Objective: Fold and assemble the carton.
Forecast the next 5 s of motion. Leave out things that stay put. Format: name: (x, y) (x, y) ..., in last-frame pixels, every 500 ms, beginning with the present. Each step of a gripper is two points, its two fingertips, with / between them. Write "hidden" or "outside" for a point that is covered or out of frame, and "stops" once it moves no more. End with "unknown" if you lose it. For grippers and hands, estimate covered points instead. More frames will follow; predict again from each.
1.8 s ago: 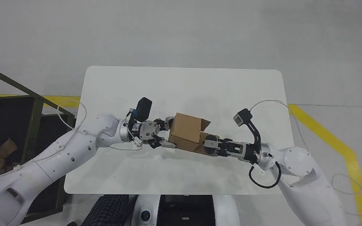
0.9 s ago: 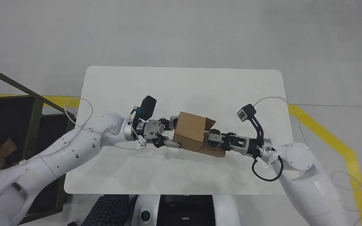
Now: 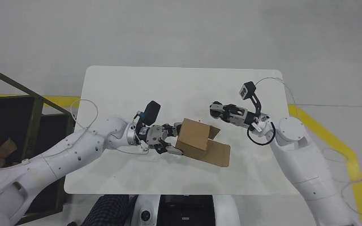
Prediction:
brown cardboard carton: (200, 143) (198, 139) (196, 136) (192, 134) (189, 134) (187, 136) (188, 139) (189, 143) stops
robot's left gripper: (188, 129)/(183, 154) (187, 126)/(182, 150) (184, 123)/(180, 147) (180, 121)/(177, 144) (175, 122)/(171, 146) (175, 122)/(171, 146) (175, 124)/(171, 149) (178, 129)/(174, 156) stops
robot's right gripper: (210, 106)/(210, 106) (208, 115)/(207, 115) (208, 123)/(208, 123) (217, 116)/(217, 116) (218, 125)/(218, 125) (216, 133)/(216, 133) (222, 131)/(222, 131) (219, 129)/(218, 129) (216, 123)/(216, 123) (200, 136)/(200, 136) (194, 140)/(194, 140)

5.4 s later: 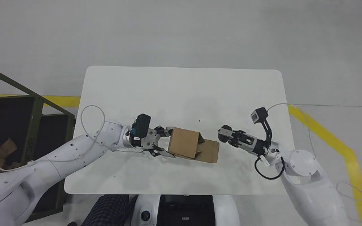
robot's right gripper: (218, 130)/(218, 130) (209, 142)/(209, 142) (198, 143)/(198, 143) (192, 141)/(192, 141) (194, 144)/(194, 144) (225, 137)/(225, 137) (199, 150)/(199, 150) (197, 145)/(197, 145) (201, 140)/(201, 140) (215, 136)/(215, 136) (208, 137)/(208, 137)

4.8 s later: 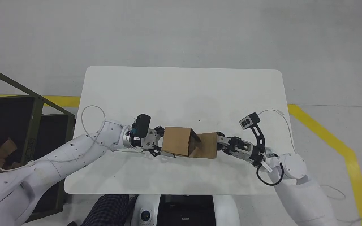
brown cardboard carton: (187, 143) (181, 142) stops
robot's right gripper: (212, 137)/(212, 137) (201, 138)/(201, 138) (195, 139)/(195, 140) (199, 135)/(198, 135) (204, 140)/(204, 140) (198, 147)/(199, 146) (197, 144)/(199, 143) (198, 141)/(200, 141) (198, 143)/(202, 142) (198, 142)/(201, 141) (195, 142)/(199, 141)

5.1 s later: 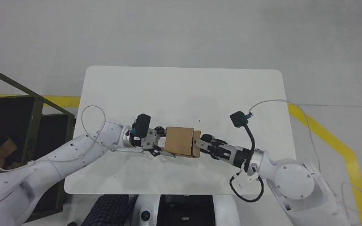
brown cardboard carton: (182, 142) (181, 142) (179, 142) (178, 142) (178, 141) stops
robot's right gripper: (195, 141)/(199, 141) (192, 140)/(196, 139) (189, 140)/(194, 139) (194, 142)/(195, 142) (191, 145)/(191, 145) (187, 144)/(187, 144) (185, 142)/(185, 142) (188, 147)/(188, 147) (182, 149)/(182, 149) (183, 142)/(183, 141) (193, 138)/(196, 135)

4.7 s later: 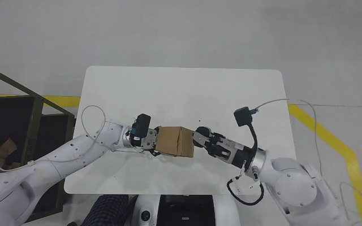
brown cardboard carton: (175, 141) (175, 141) (175, 141) (174, 141) (174, 141) (174, 142) (175, 142) (175, 137) (178, 133) (181, 132) (183, 131)
robot's left gripper: (180, 131)/(176, 156) (180, 131)/(176, 156) (180, 131)/(176, 156) (180, 131)/(176, 156) (180, 131)/(176, 156) (180, 131)/(176, 156) (180, 131)/(176, 156) (179, 130)/(176, 154) (173, 125)/(174, 144) (175, 128)/(177, 146) (174, 123)/(177, 142)
robot's right gripper: (192, 134)/(192, 134) (187, 143)/(194, 135) (182, 141)/(190, 132) (174, 149)/(182, 140) (172, 147)/(181, 138) (180, 139)/(188, 131) (214, 128)/(220, 123) (222, 129)/(226, 125) (223, 128)/(227, 125) (226, 128)/(229, 126) (227, 129)/(230, 127)

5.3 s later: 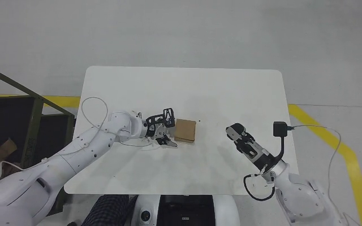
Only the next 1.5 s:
robot's left gripper: (172, 119)/(176, 147) (168, 113)/(172, 145) (143, 93)/(154, 125) (119, 80)/(136, 109)
robot's right gripper: (226, 128)/(229, 127) (227, 126)/(230, 124) (237, 104)/(242, 104) (263, 81)/(277, 86)

